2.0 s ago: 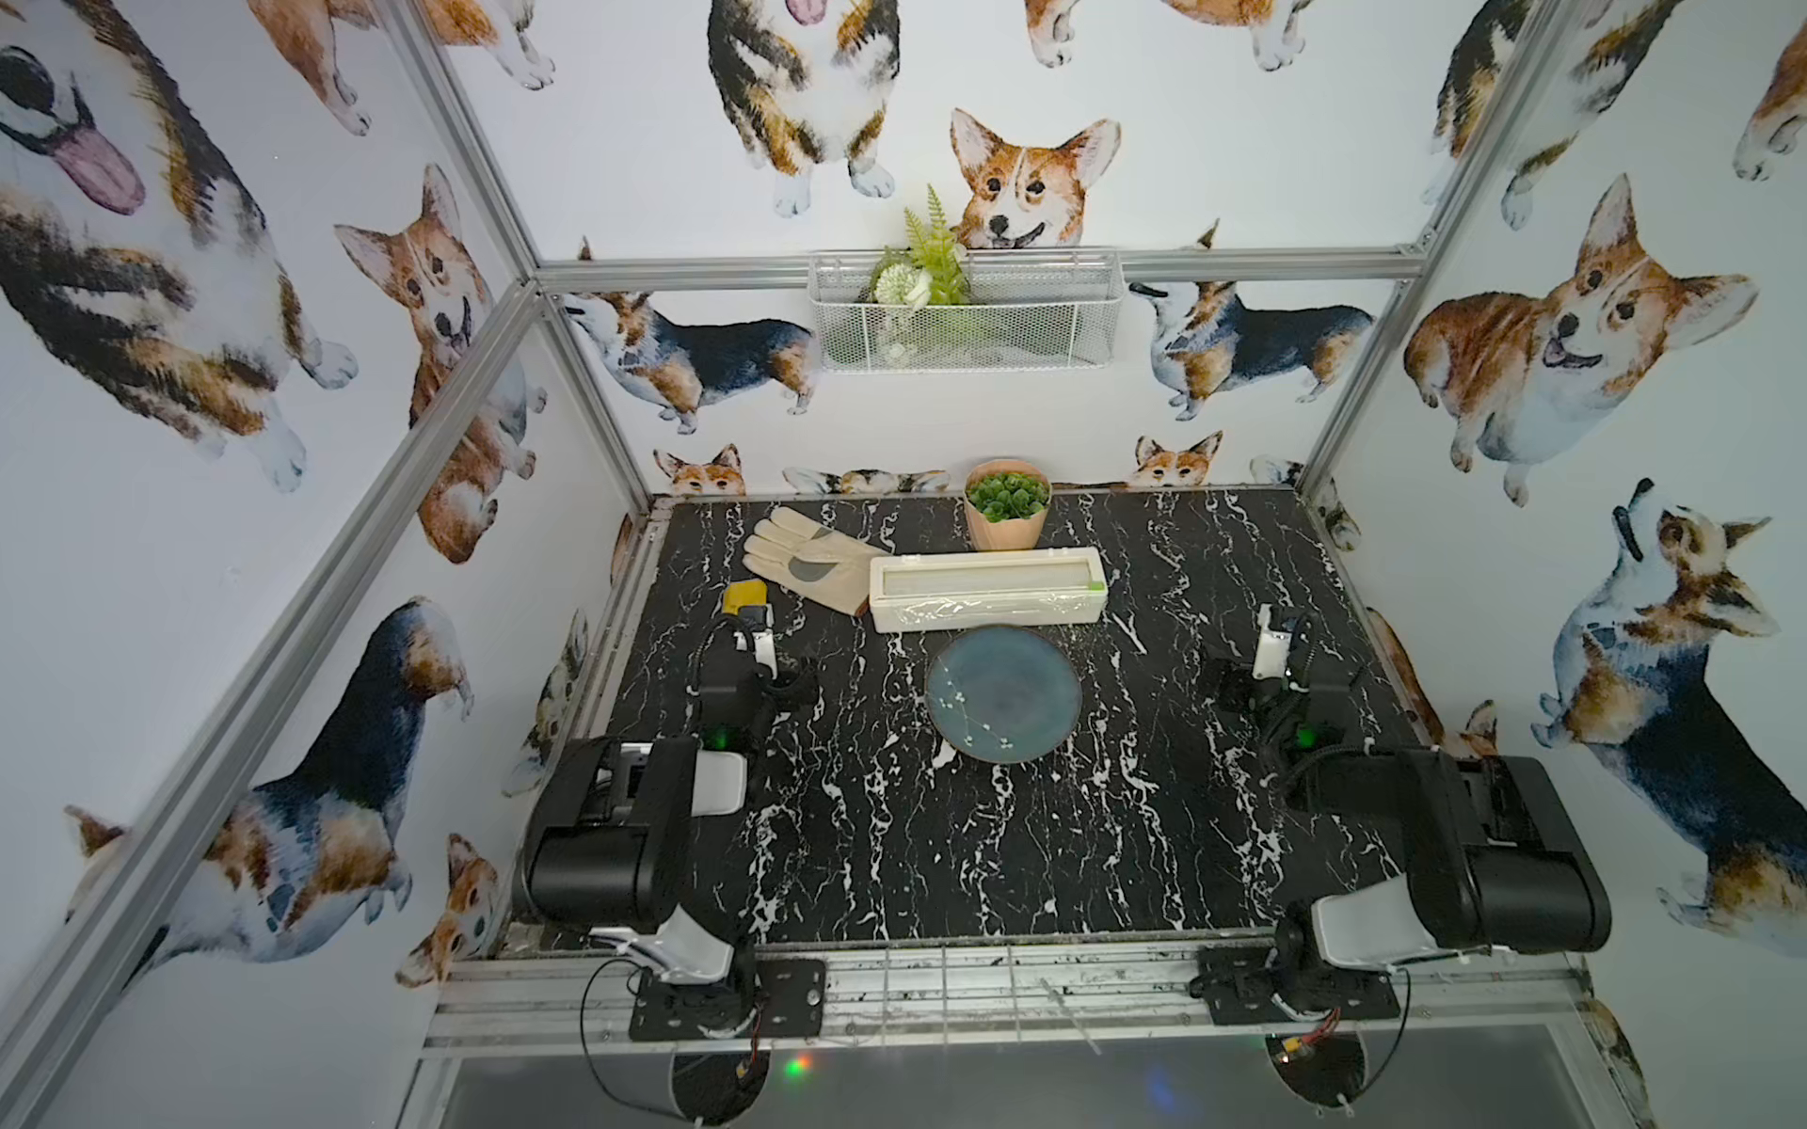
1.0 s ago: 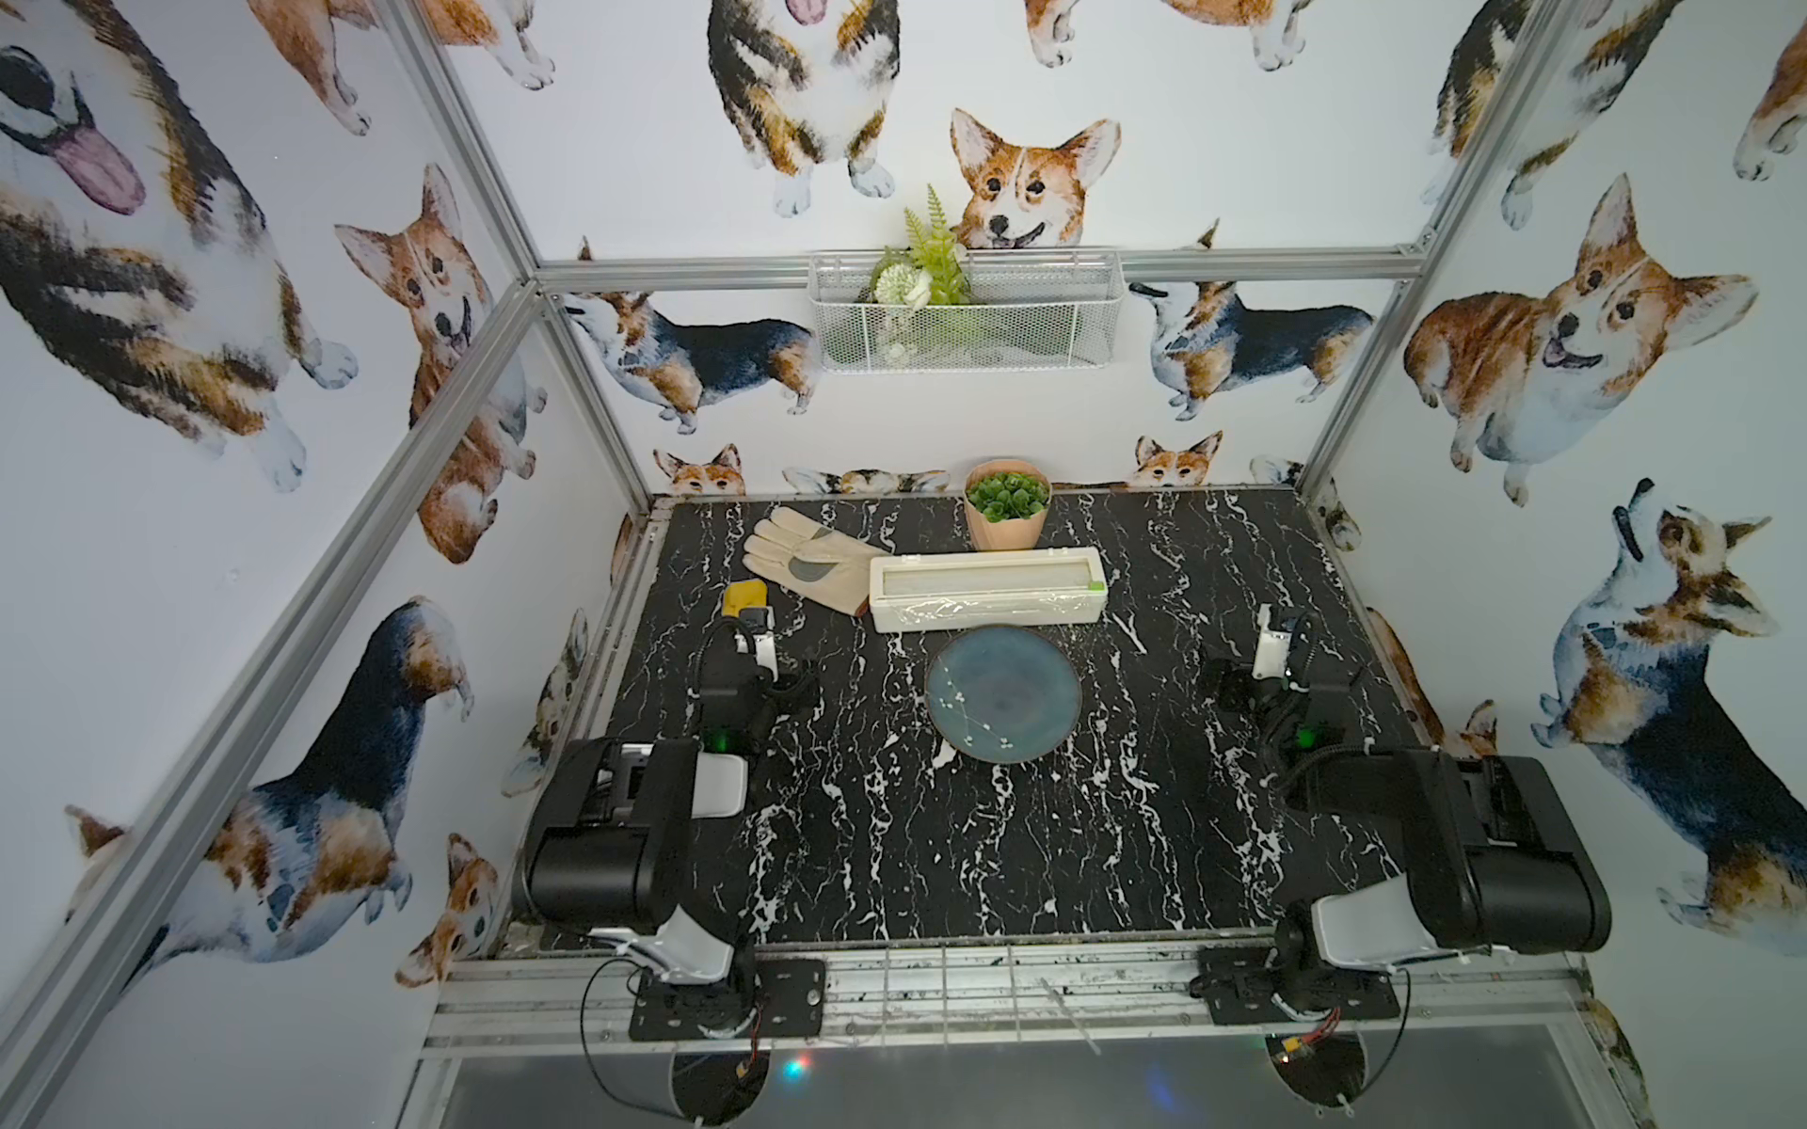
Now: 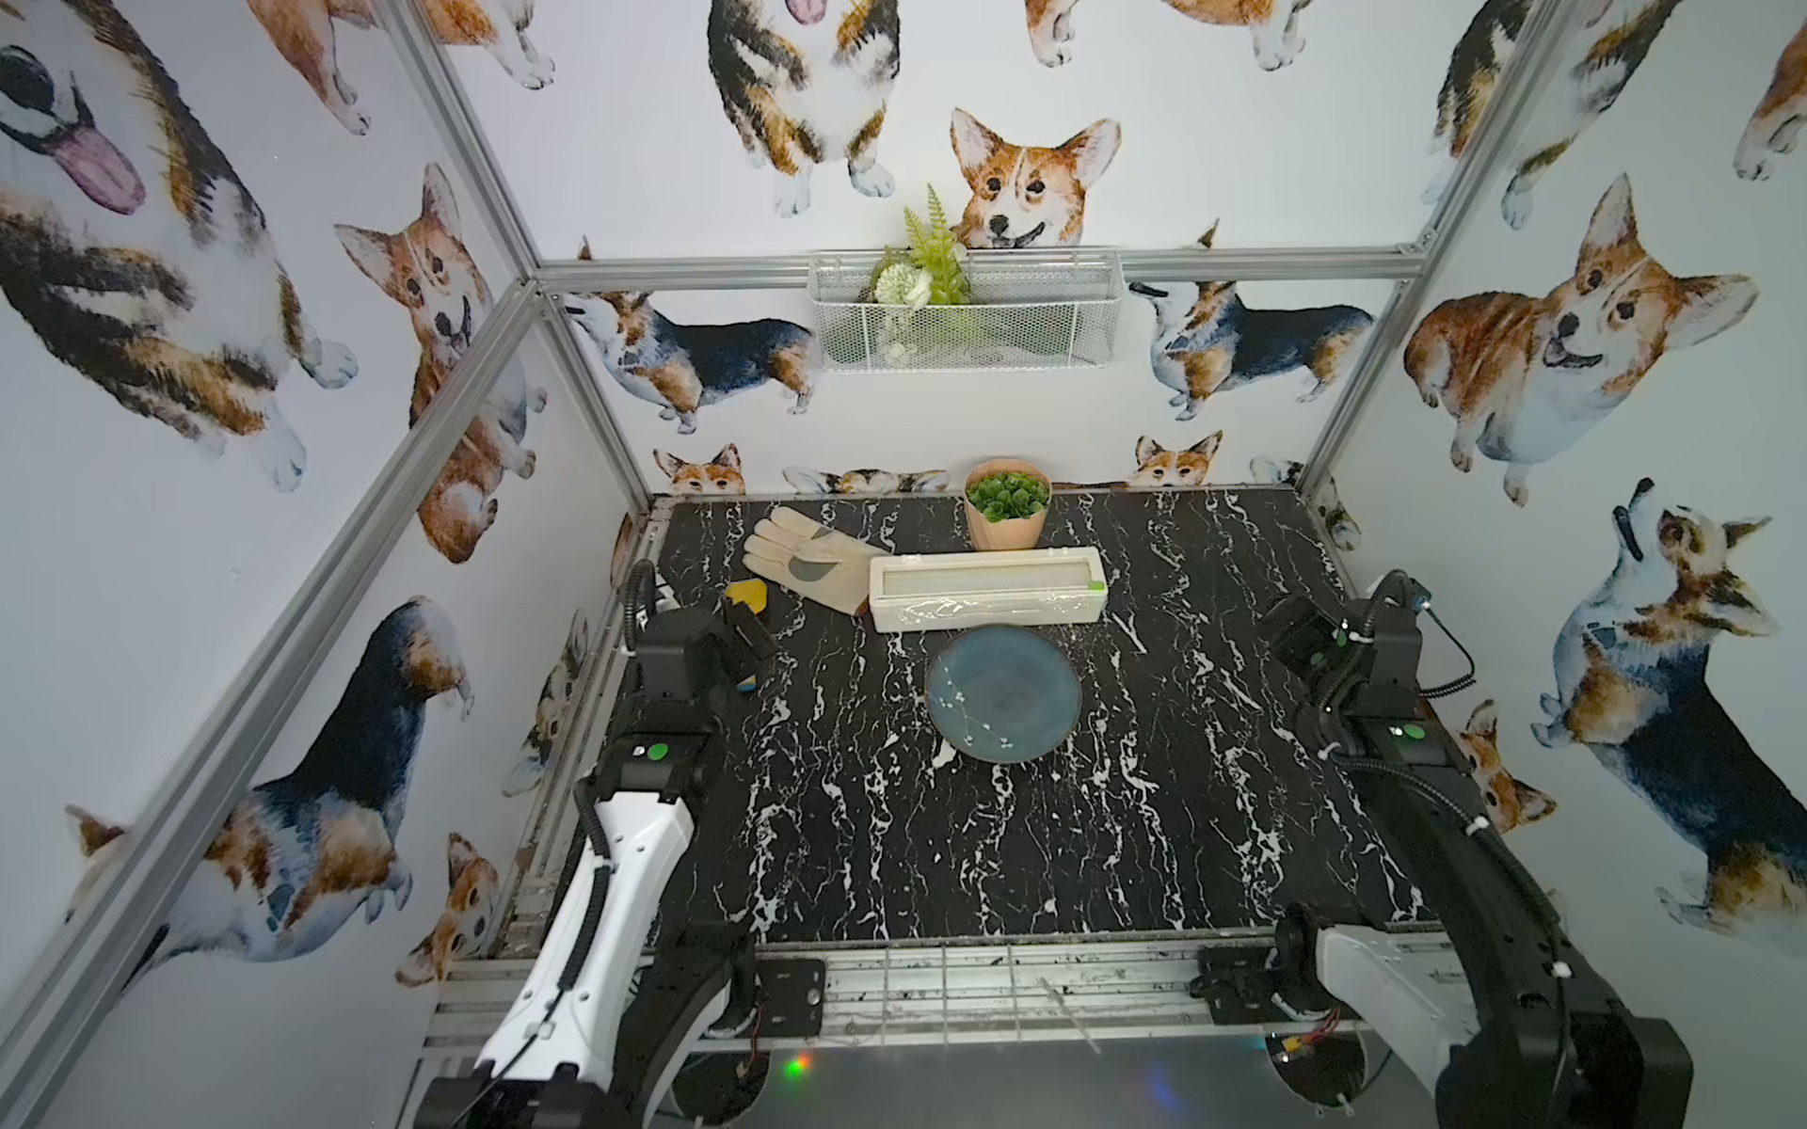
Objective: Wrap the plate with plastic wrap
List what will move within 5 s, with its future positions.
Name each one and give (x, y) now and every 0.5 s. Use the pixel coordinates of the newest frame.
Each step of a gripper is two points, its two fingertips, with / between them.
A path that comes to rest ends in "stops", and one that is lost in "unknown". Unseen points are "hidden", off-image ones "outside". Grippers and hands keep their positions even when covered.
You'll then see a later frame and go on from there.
clear plastic wrap sheet: (988, 604) (988, 604) (988, 604) (988, 604) (988, 603) (988, 592) (990, 567) (990, 542) stops
left gripper: (762, 632)/(757, 669) (868, 602)/(872, 631) (906, 593)/(912, 621) (906, 593)/(912, 617) (904, 592)/(909, 610) (908, 582)/(908, 590) (900, 542)/(900, 551) (891, 505)/(891, 513) (880, 486)/(880, 495) (876, 489)/(876, 497) (878, 472)/(878, 480)
right gripper: (1271, 604)/(1262, 635) (1193, 613)/(1184, 642) (1133, 614)/(1124, 641) (1100, 605)/(1090, 623) (1076, 588)/(1073, 599) (1077, 570)/(1077, 579) (1085, 529)/(1085, 538) (1092, 489)/(1092, 497) (1087, 458)/(1087, 467) (1089, 482)/(1089, 491) (1101, 478)/(1101, 486)

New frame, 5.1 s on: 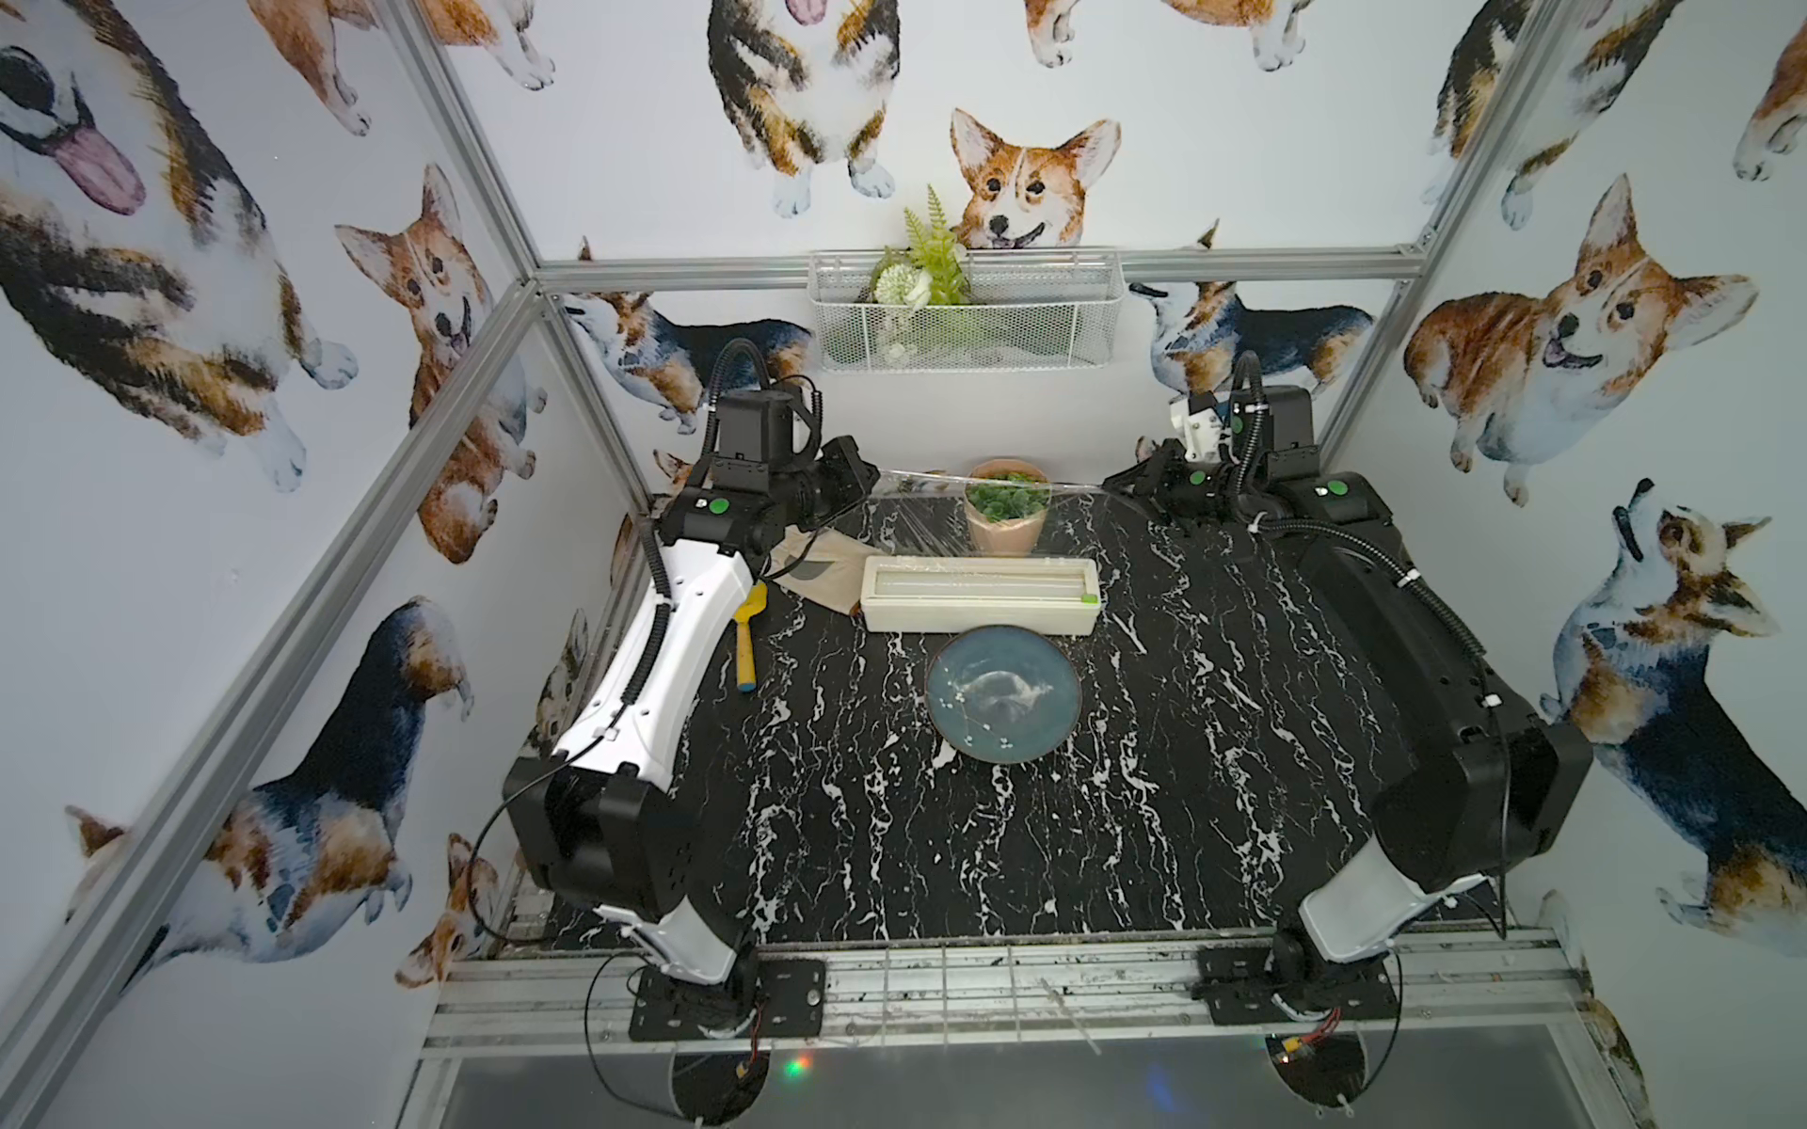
clear plastic wrap sheet: (982, 531) (980, 584) (984, 648) (988, 687) (994, 698) (997, 689) (999, 677) (999, 677) (1001, 677) (1007, 676) (1015, 671)
left gripper: (878, 469)/(878, 477) (867, 573)/(867, 581) (869, 683)/(869, 692) (875, 755)/(875, 764) (884, 778)/(884, 787) (900, 755)/(900, 764) (906, 720)/(903, 728) (890, 733)/(888, 741) (898, 703)/(889, 737) (949, 694)/(949, 720) (984, 693)/(982, 707)
right gripper: (1104, 477)/(1104, 485) (1090, 601)/(1090, 610) (1103, 711)/(1103, 719) (1111, 771)/(1111, 780) (1111, 779)/(1111, 787) (1102, 746)/(1102, 755) (1099, 709)/(1099, 718) (1120, 727)/(1120, 735) (1117, 725)/(1117, 734) (1110, 733)/(1110, 742) (1129, 728)/(1132, 743)

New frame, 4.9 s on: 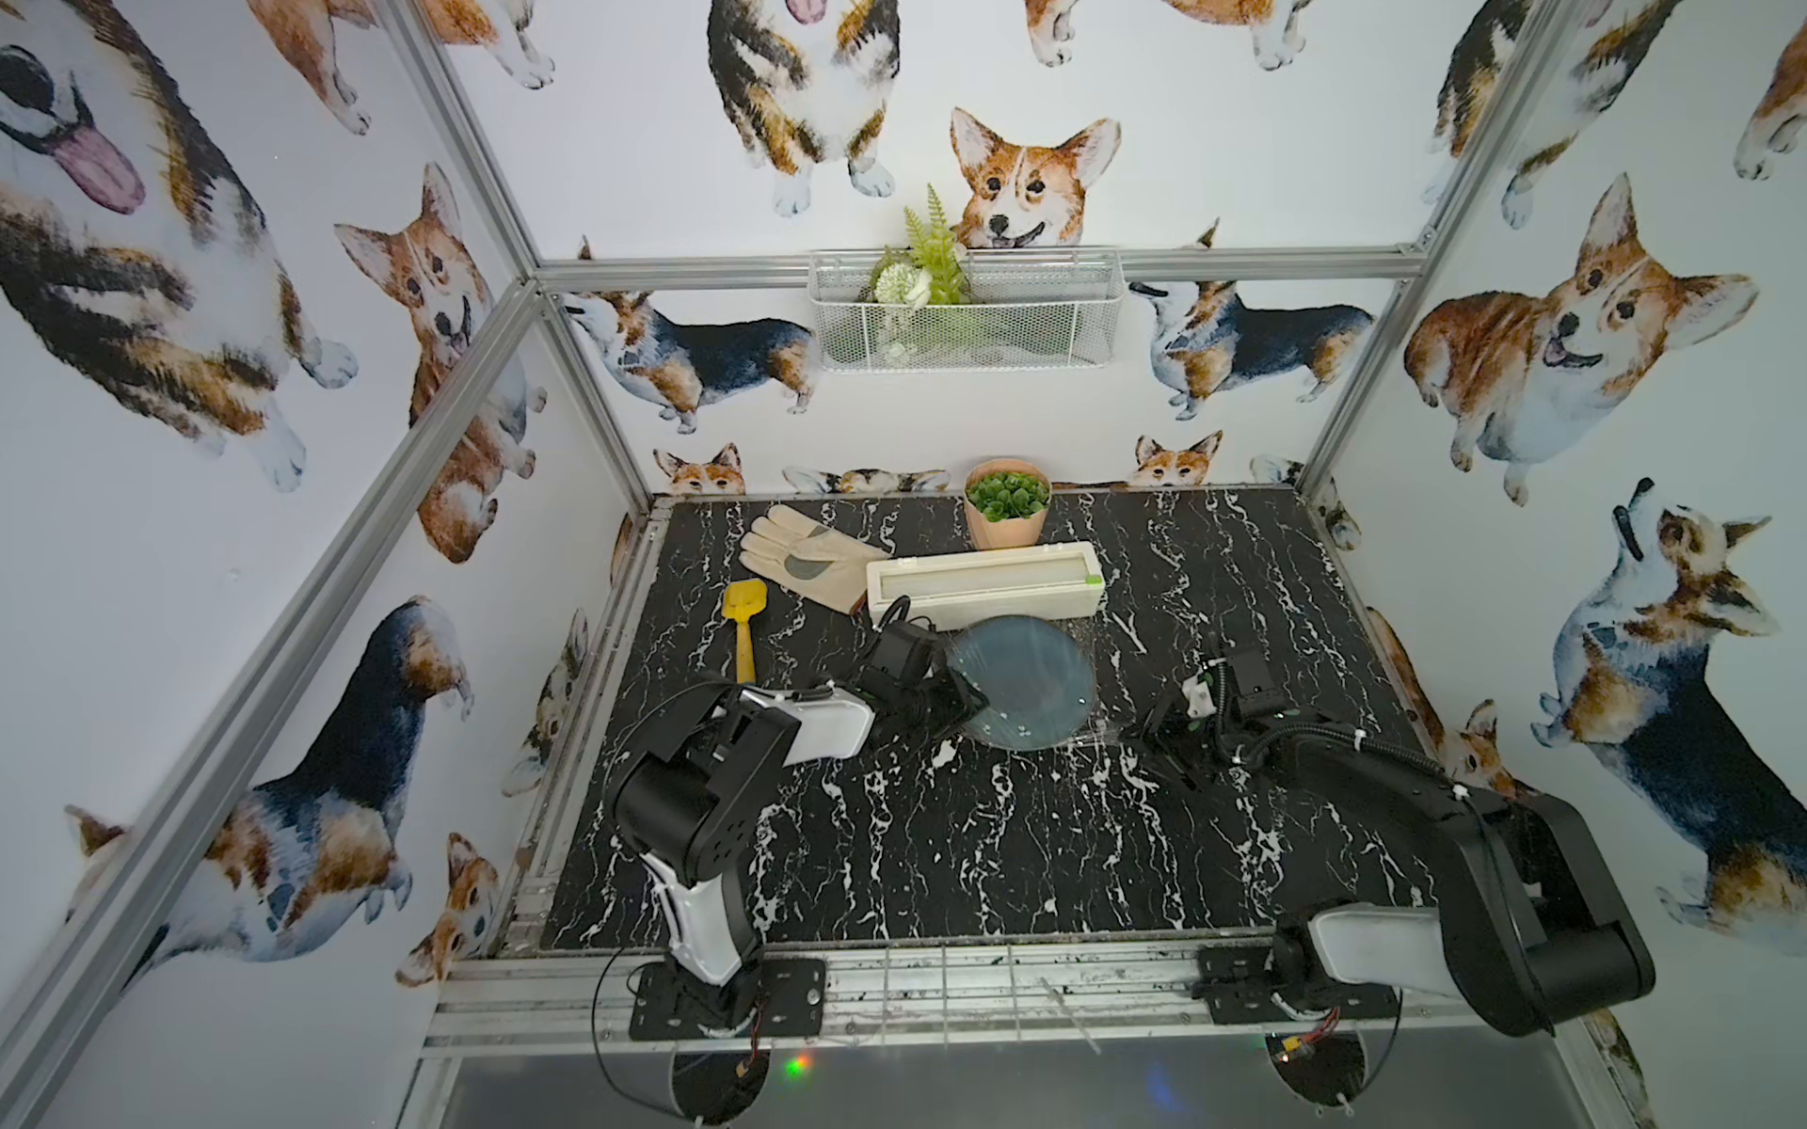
left gripper: (985, 694)/(982, 708) (980, 689)/(980, 700) (974, 689)/(974, 700) (972, 693)/(972, 705) (964, 694)/(964, 706) (965, 692)/(965, 703) (968, 689)/(968, 701) (970, 691)/(970, 701) (972, 696)/(972, 704) (974, 703)/(974, 711) (971, 731)/(971, 739)
right gripper: (1121, 731)/(1124, 742) (1163, 717)/(1163, 745) (1098, 711)/(1098, 739) (1072, 709)/(1075, 723) (1054, 686)/(1057, 697) (1065, 680)/(1069, 697) (1083, 680)/(1089, 704) (1068, 678)/(1072, 697) (1049, 677)/(1051, 688) (1056, 692)/(1056, 700) (1056, 720)/(1056, 728)

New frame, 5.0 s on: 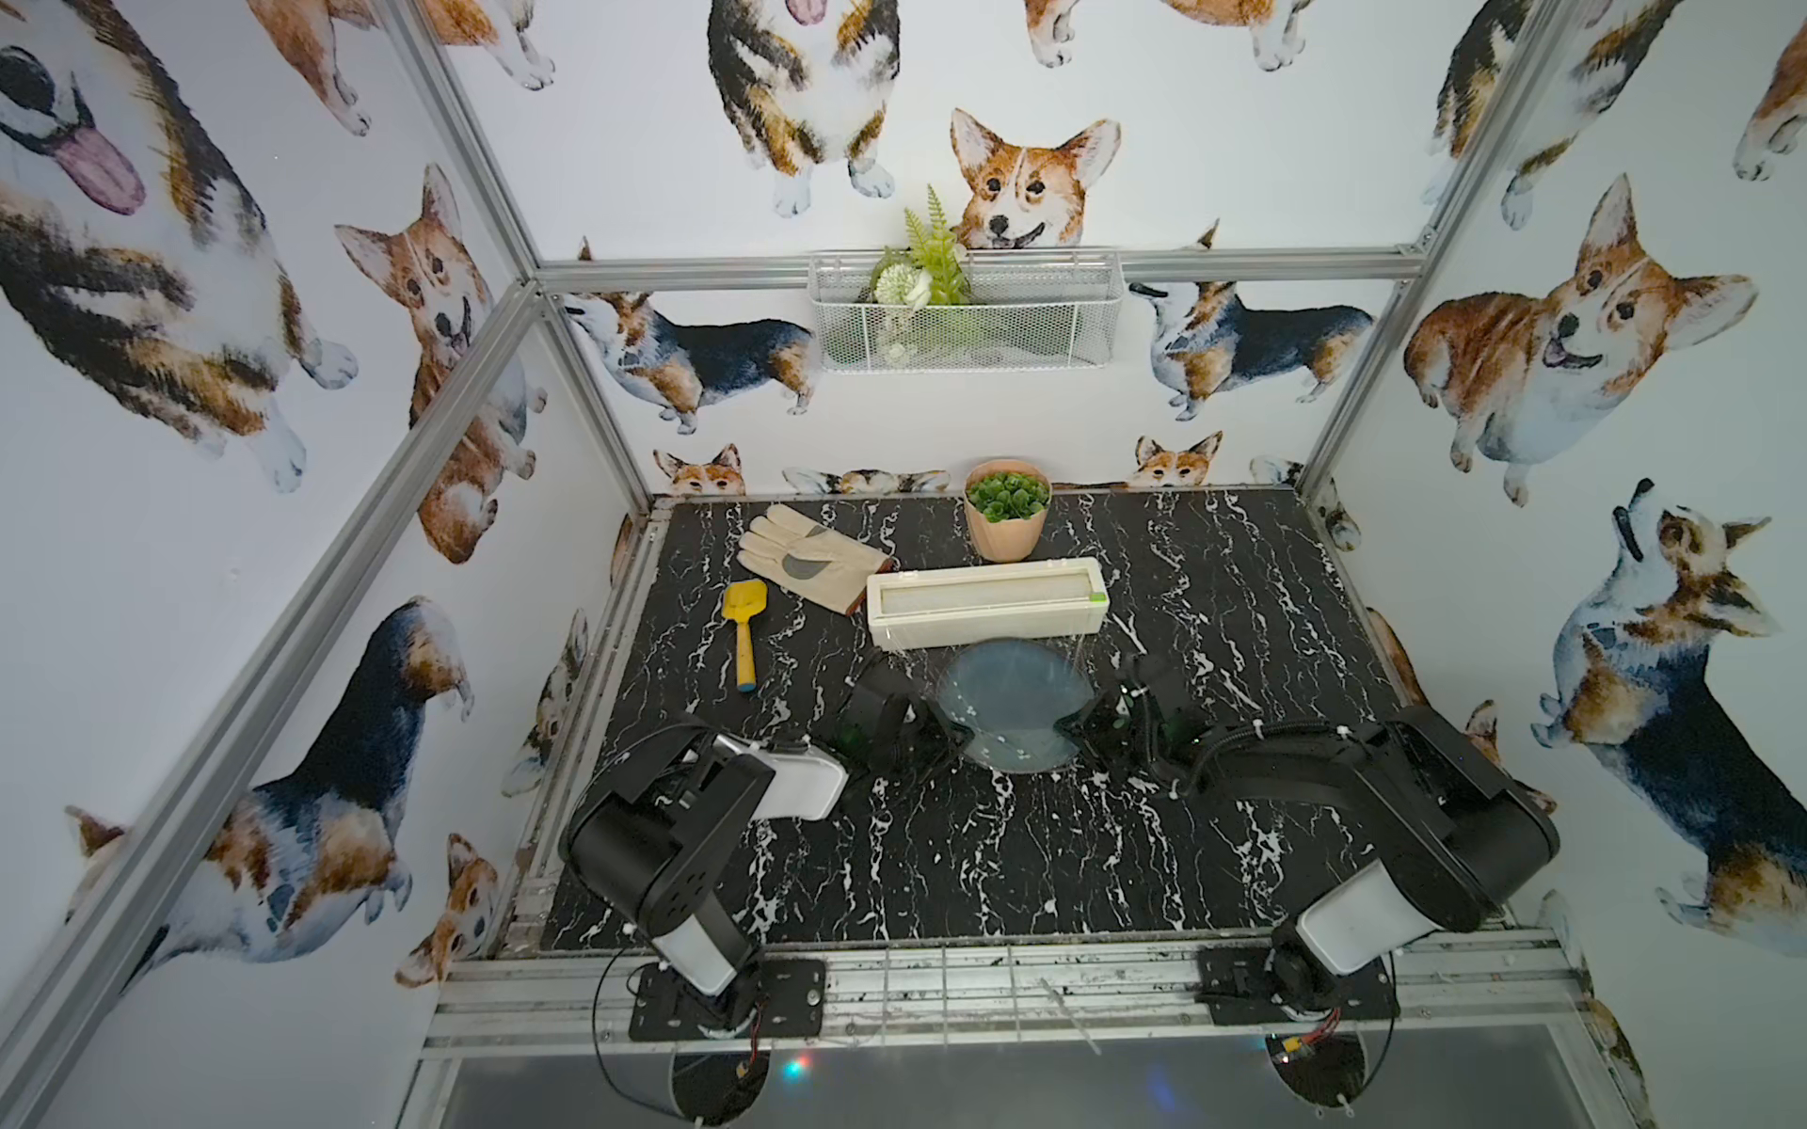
left gripper: (971, 731)/(971, 739) (957, 725)/(949, 754) (892, 632)/(889, 660) (897, 584)/(901, 605) (893, 570)/(893, 584) (896, 572)/(896, 584) stops
right gripper: (1056, 720)/(1056, 728) (1073, 717)/(1087, 742) (1177, 649)/(1180, 677) (1128, 574)/(1132, 597) (1098, 564)/(1093, 590) (1084, 560)/(1079, 592) (1076, 559)/(1071, 595) (1073, 559)/(1067, 596) (1061, 561)/(1060, 600) (1041, 561)/(1040, 601) (1015, 559)/(1011, 600)

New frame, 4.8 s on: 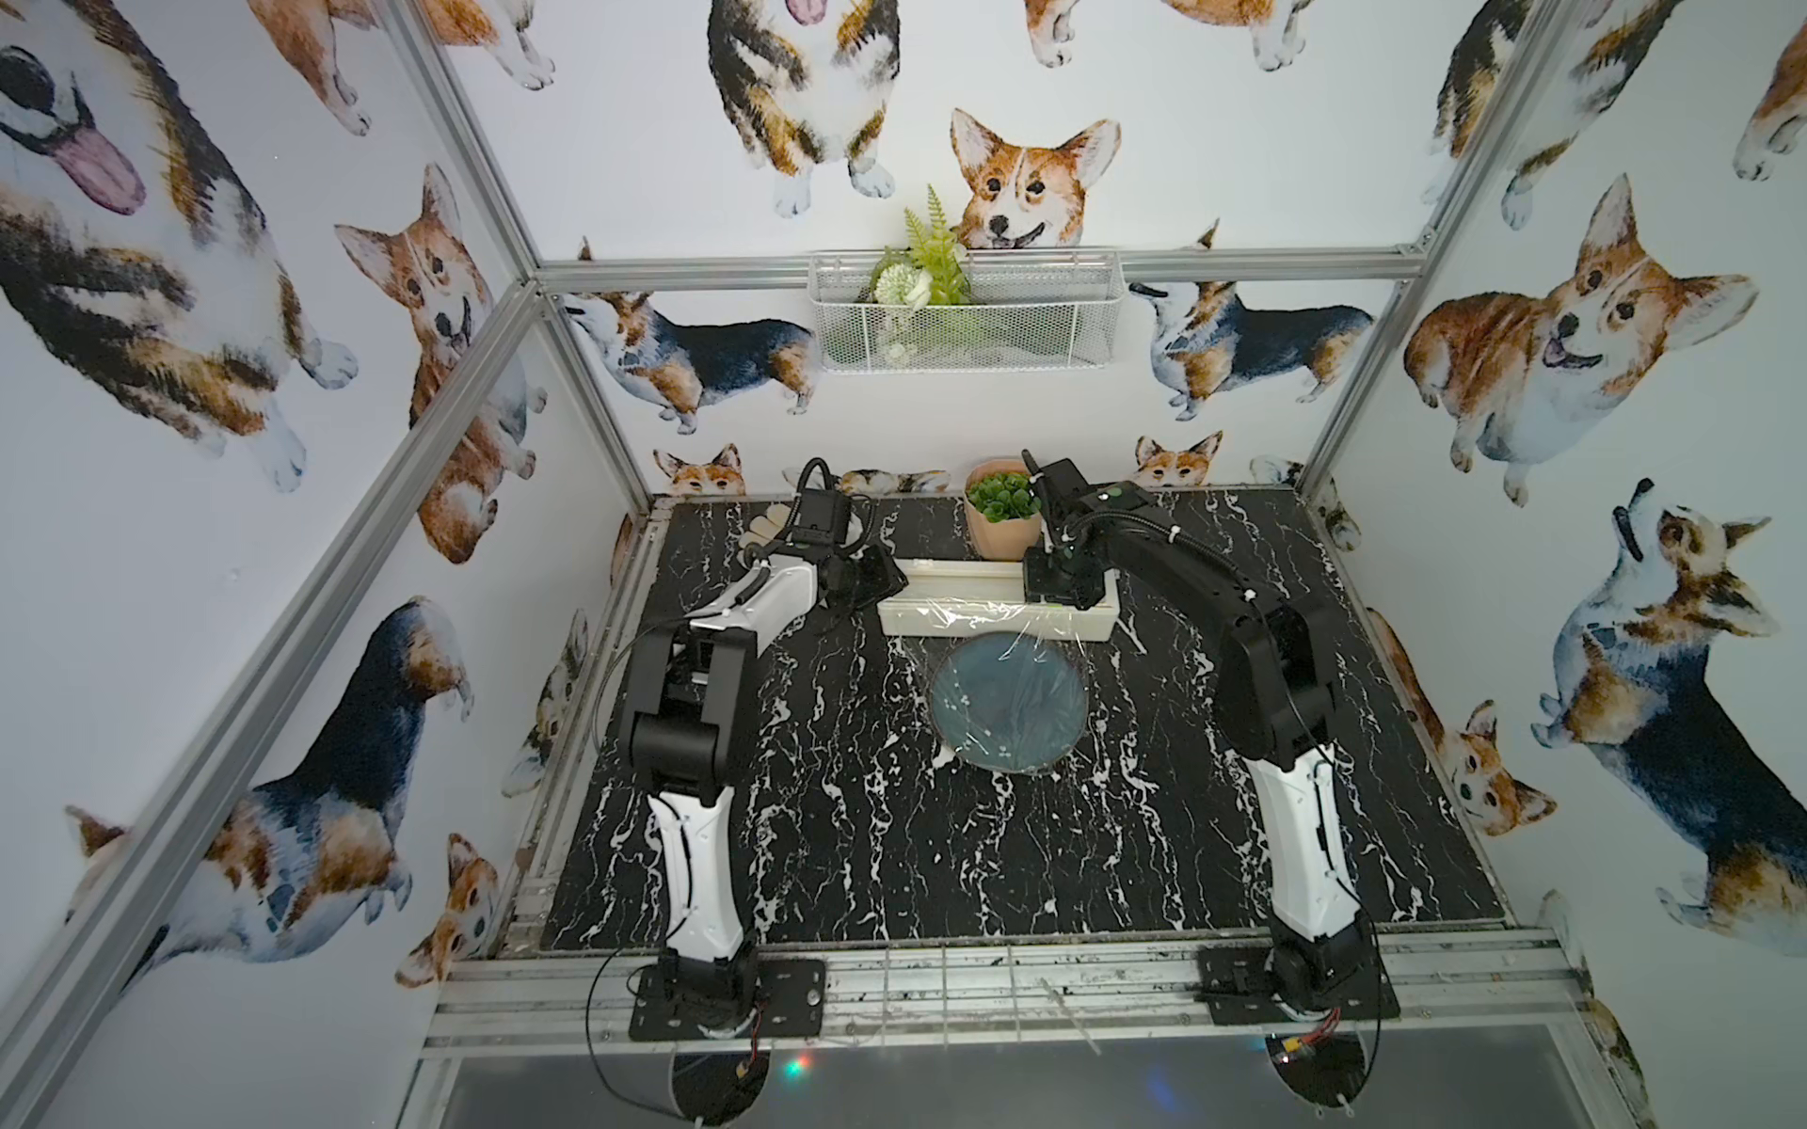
left gripper: (906, 579)/(906, 590) (909, 581)/(909, 592) (909, 586)/(909, 597) (907, 589)/(907, 600) (908, 592)/(908, 603) (925, 584)/(923, 604) (929, 585)/(926, 621) (936, 582)/(933, 626) (942, 580)/(939, 624) (936, 585)/(933, 624) (920, 587)/(915, 625)
right gripper: (1028, 559)/(1025, 601) (995, 559)/(990, 599) (959, 561)/(949, 594) (931, 563)/(920, 589) (920, 564)/(908, 587) (977, 528)/(968, 551) (1083, 540)/(1073, 572) (1124, 555)/(1116, 594) stops

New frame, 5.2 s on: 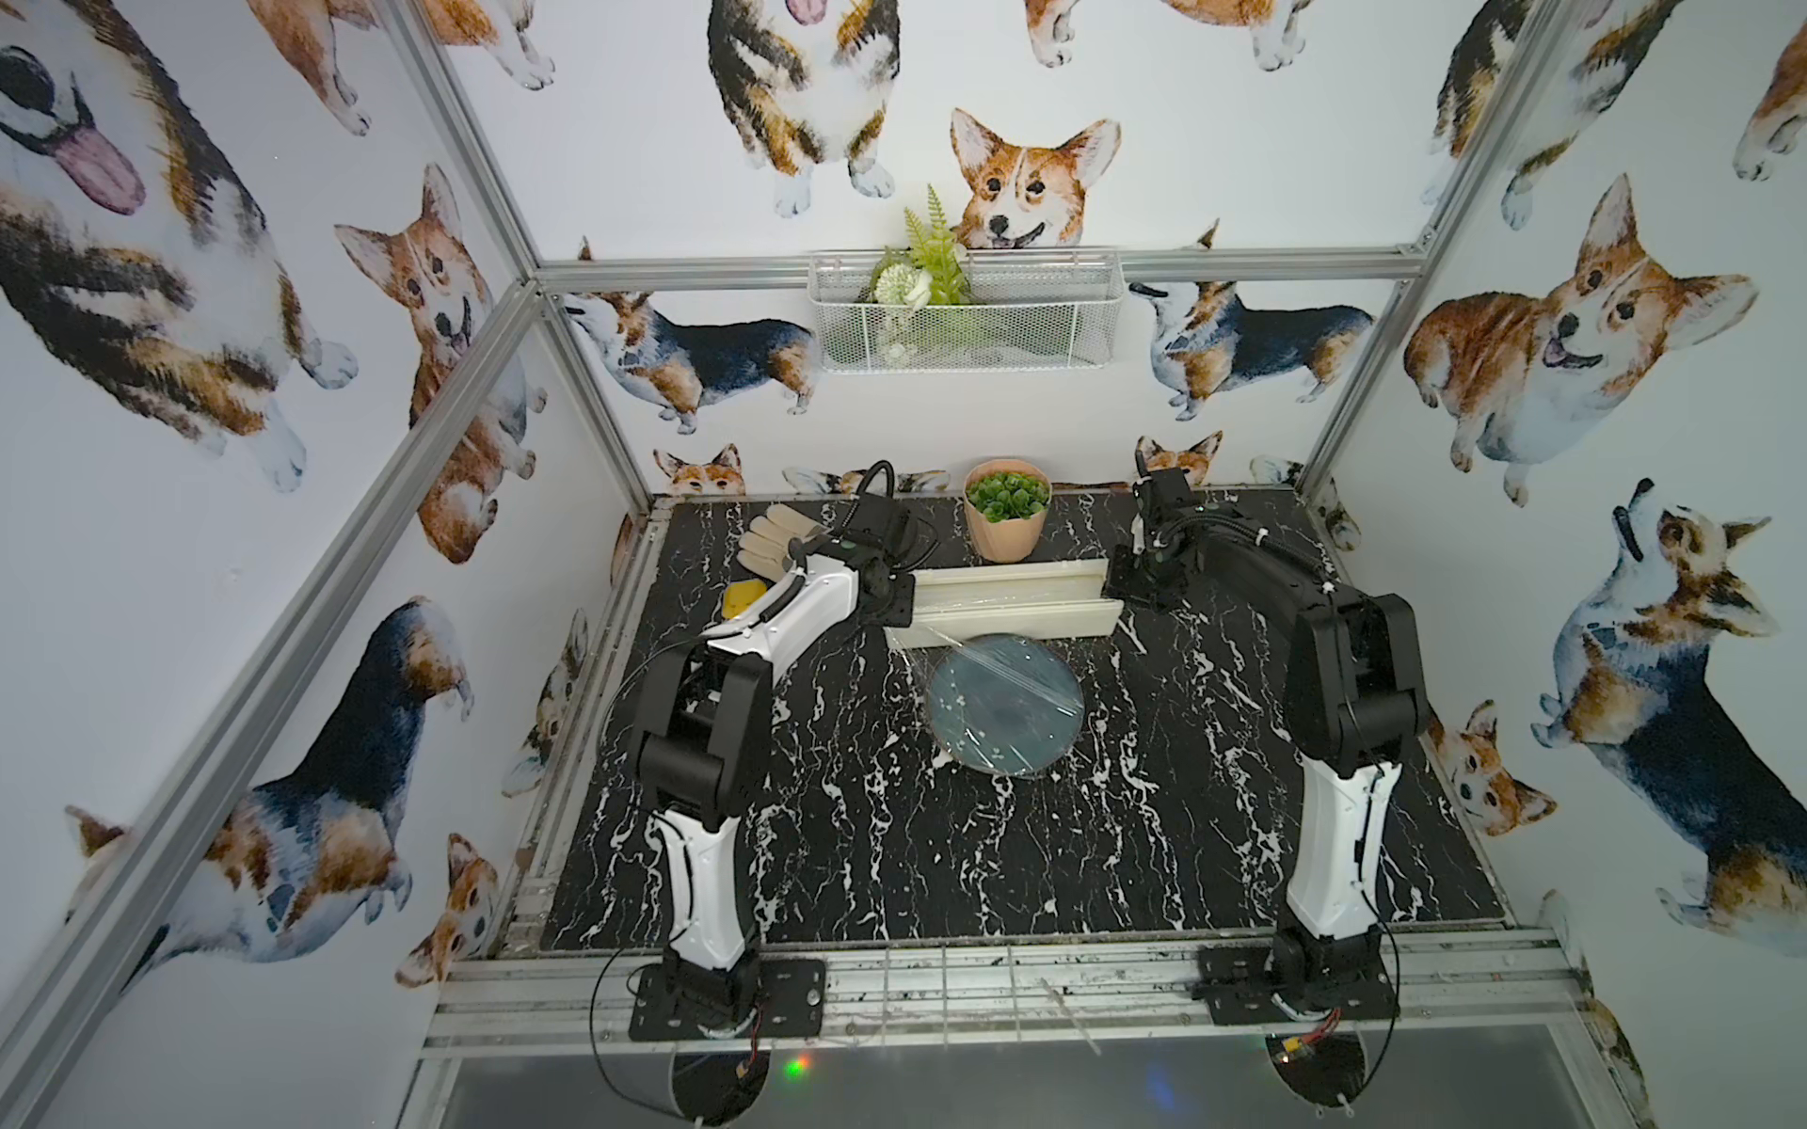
cream wrap dispenser box: (1002, 604) (999, 604) (1002, 604) (1002, 604) (1002, 604) (1002, 604) (1002, 604) (1001, 604) (999, 602) (994, 589) (982, 573)
left gripper: (912, 587)/(906, 627) (884, 581)/(878, 618) (898, 581)/(897, 620) (903, 584)/(905, 623) (899, 580)/(900, 617) (896, 579)/(896, 616) (895, 581)/(896, 619) (898, 596)/(901, 629) (916, 622)/(919, 647) (926, 641)/(925, 655) (937, 655)/(935, 669)
right gripper: (1112, 556)/(1104, 596) (1110, 556)/(1101, 596) (1112, 556)/(1103, 596) (1112, 556)/(1104, 596) (1112, 556)/(1104, 596) (1112, 556)/(1104, 596) (1124, 556)/(1115, 596) (1094, 566)/(1084, 604) (995, 587)/(981, 620) (962, 585)/(948, 612) (946, 579)/(935, 601)

